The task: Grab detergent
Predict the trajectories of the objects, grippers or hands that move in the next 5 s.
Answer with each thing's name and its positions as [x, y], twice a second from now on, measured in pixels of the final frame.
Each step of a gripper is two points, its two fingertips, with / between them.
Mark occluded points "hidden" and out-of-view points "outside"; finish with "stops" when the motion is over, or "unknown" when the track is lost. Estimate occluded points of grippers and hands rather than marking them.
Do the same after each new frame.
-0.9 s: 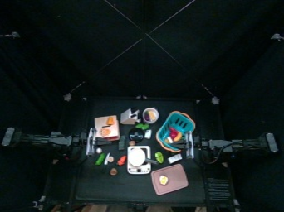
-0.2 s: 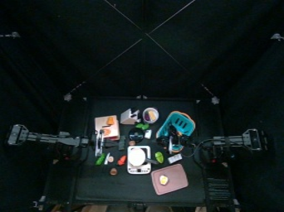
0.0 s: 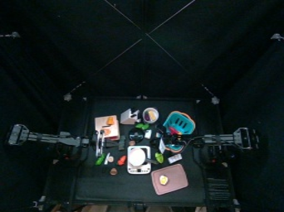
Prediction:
teal and orange basket: [176, 131] [176, 131] [176, 131] [176, 131] [177, 131] [178, 132] [177, 132] [178, 132] [184, 133] [186, 133] [183, 132]
robot's left gripper: [117, 146]/[117, 146] [117, 145]/[117, 148] [117, 145]/[117, 148] [117, 144]/[117, 147] [117, 144]/[117, 147] [117, 144]/[116, 147] [117, 144]/[116, 147] [117, 144]/[116, 147] [117, 144]/[116, 147] [117, 143]/[116, 146] [112, 140]/[111, 143]
robot's right gripper: [148, 143]/[148, 143] [146, 141]/[147, 141] [147, 134]/[147, 134] [142, 138]/[145, 137] [143, 136]/[150, 134] [143, 133]/[152, 132] [144, 134]/[153, 132] [144, 134]/[153, 133] [145, 135]/[152, 134] [144, 135]/[152, 133] [142, 134]/[149, 132]

